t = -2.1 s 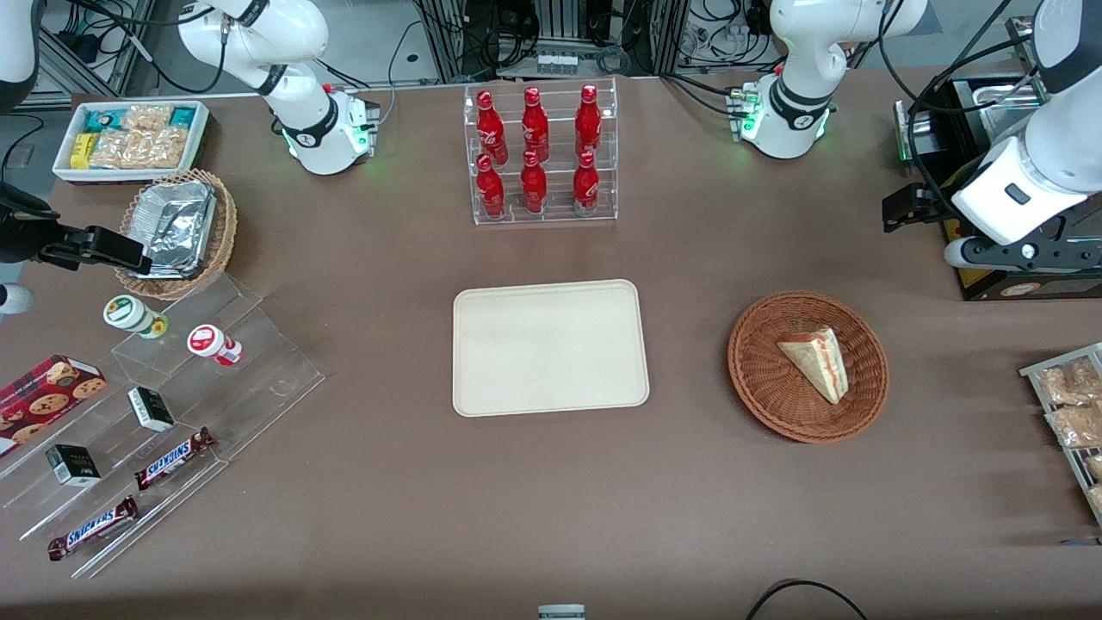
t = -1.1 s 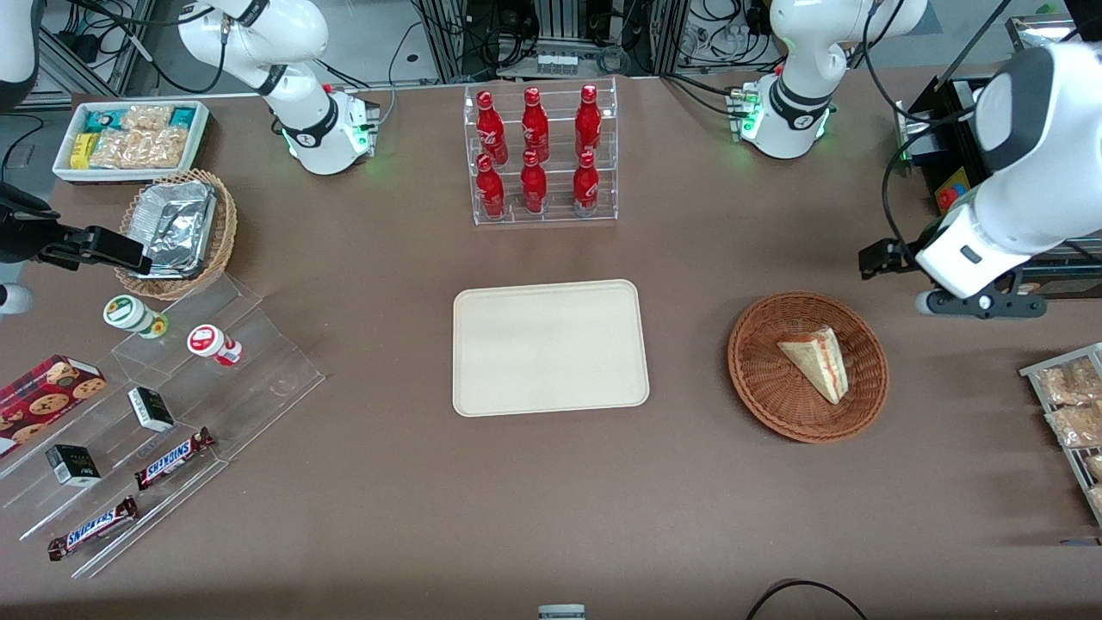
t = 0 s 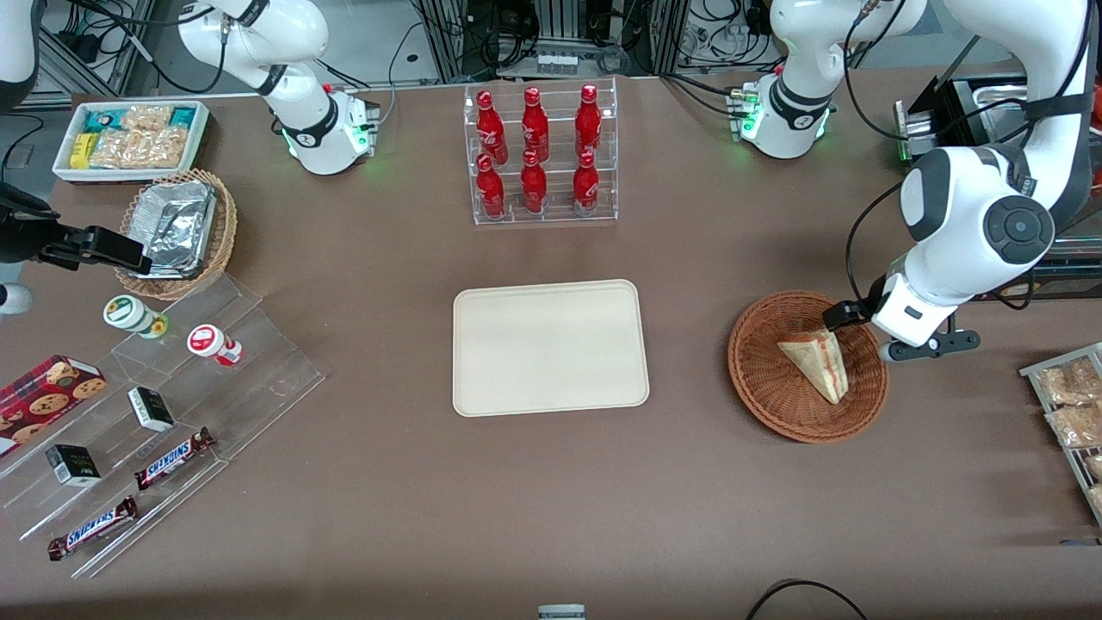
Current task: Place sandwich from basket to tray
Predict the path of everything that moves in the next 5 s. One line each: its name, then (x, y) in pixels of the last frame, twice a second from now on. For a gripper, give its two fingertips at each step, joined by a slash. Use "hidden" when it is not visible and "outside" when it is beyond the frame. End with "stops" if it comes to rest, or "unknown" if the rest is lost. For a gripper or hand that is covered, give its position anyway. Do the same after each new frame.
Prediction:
triangular sandwich: (818, 362) (818, 362) (818, 362) (818, 362) (818, 361) (819, 361) (820, 360) (808, 352) (737, 353) (649, 352) (575, 351)
gripper: (831, 327)/(881, 318) (828, 346)/(868, 320) (820, 357)/(854, 326) (812, 363)/(845, 333) (807, 363)/(839, 333) (807, 360)/(828, 337) (815, 350)/(823, 342) (807, 338)/(813, 334) (740, 330)/(748, 329) (649, 329)/(657, 328) (574, 331)/(582, 330)

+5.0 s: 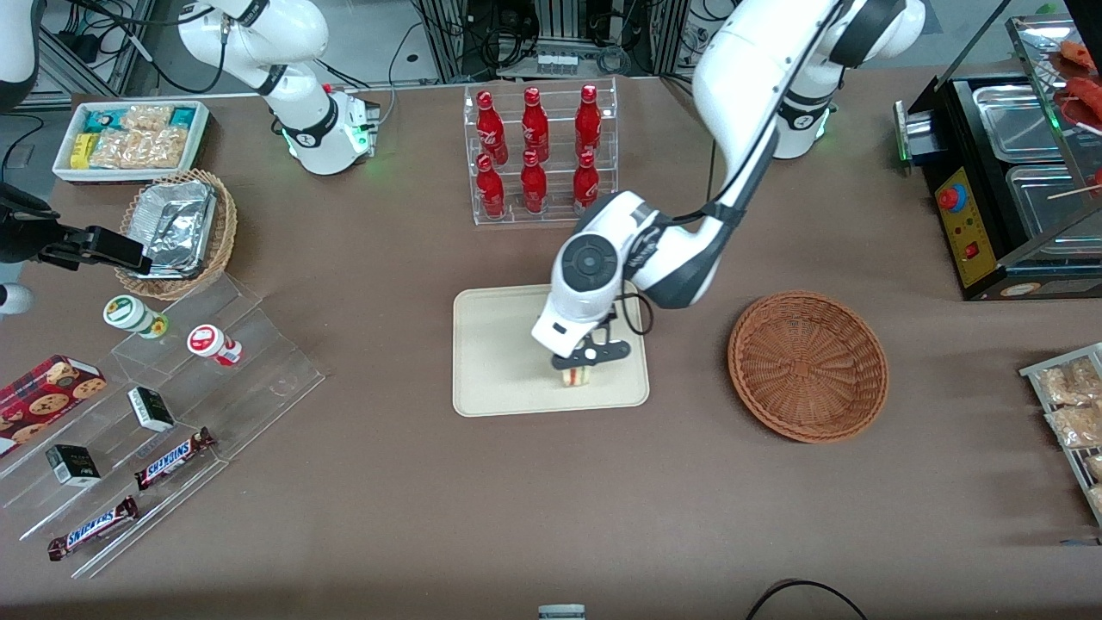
triangular sandwich: (572, 351) (551, 351) stops
gripper: (572, 331)/(579, 329) (544, 330)/(551, 329) (543, 329)/(550, 328) (547, 332)/(553, 330) (542, 334)/(555, 330) (523, 338)/(567, 324) (518, 327)/(568, 312) (543, 328)/(596, 318) (656, 332)/(715, 327) (810, 296)/(873, 300) (870, 258)/(937, 259)

